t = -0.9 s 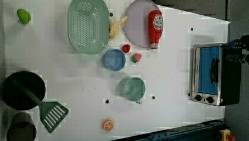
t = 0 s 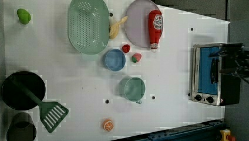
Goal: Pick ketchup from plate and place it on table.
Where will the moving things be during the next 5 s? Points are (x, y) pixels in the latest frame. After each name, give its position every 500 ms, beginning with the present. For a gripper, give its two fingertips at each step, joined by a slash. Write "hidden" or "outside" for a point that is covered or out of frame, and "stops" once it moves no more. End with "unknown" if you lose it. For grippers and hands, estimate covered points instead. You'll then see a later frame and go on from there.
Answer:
red ketchup bottle: (155, 29) (155, 29) (155, 29) (155, 29) (155, 29) (155, 29) (155, 28) (163, 30) (192, 39) (203, 53) (182, 68)
robot gripper: (209, 55)/(220, 72) (192, 49)/(203, 62) (175, 43)/(187, 53) (161, 39)/(173, 45) (153, 35)/(165, 39) (149, 31)/(161, 33) (151, 27)/(160, 30) (158, 28)/(167, 31) (187, 36)/(197, 40) (198, 49)/(207, 52) (177, 65)/(187, 69)

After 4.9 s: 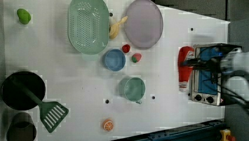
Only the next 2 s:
red ketchup bottle: (186, 67) (173, 72) (161, 76) stops
robot gripper: (180, 65)/(189, 68) (169, 68)/(178, 71) (160, 70)/(169, 74) (182, 61)/(192, 71) (193, 57)/(205, 69)

